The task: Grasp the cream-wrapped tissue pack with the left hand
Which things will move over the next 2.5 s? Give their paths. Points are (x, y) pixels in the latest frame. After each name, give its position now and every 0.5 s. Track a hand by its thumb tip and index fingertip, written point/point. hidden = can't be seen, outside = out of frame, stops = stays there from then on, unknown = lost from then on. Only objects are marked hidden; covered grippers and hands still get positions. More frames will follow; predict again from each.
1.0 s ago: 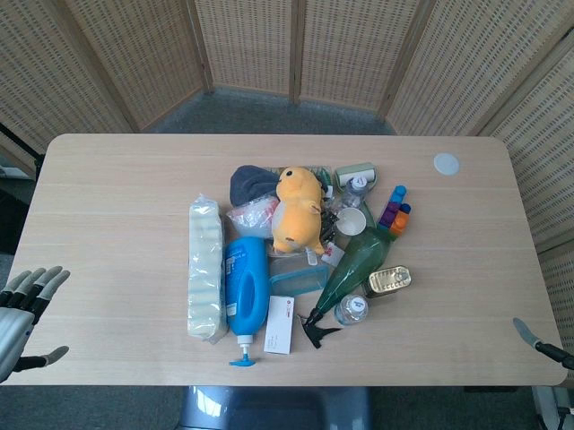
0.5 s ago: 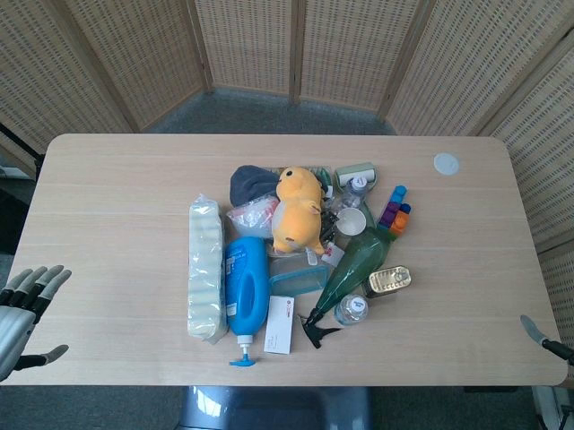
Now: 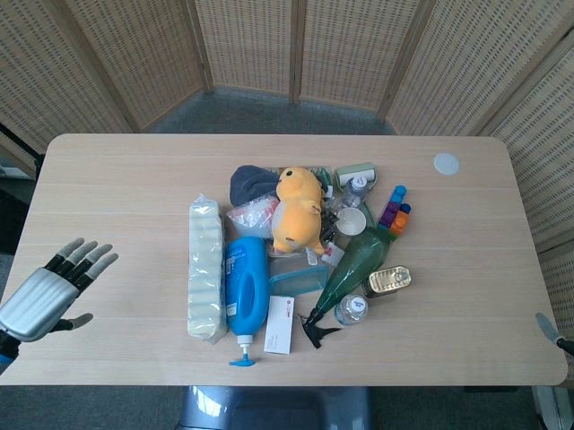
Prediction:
left robot hand: (91, 316)/(117, 255) (132, 310)/(177, 271) (167, 305)/(214, 273) (187, 305)/(235, 279) (190, 306)/(234, 286) (188, 303)/(222, 288)
right robot hand: (537, 314)/(572, 271) (543, 314)/(572, 271) (547, 316)/(572, 272) (554, 317)/(572, 274) stops

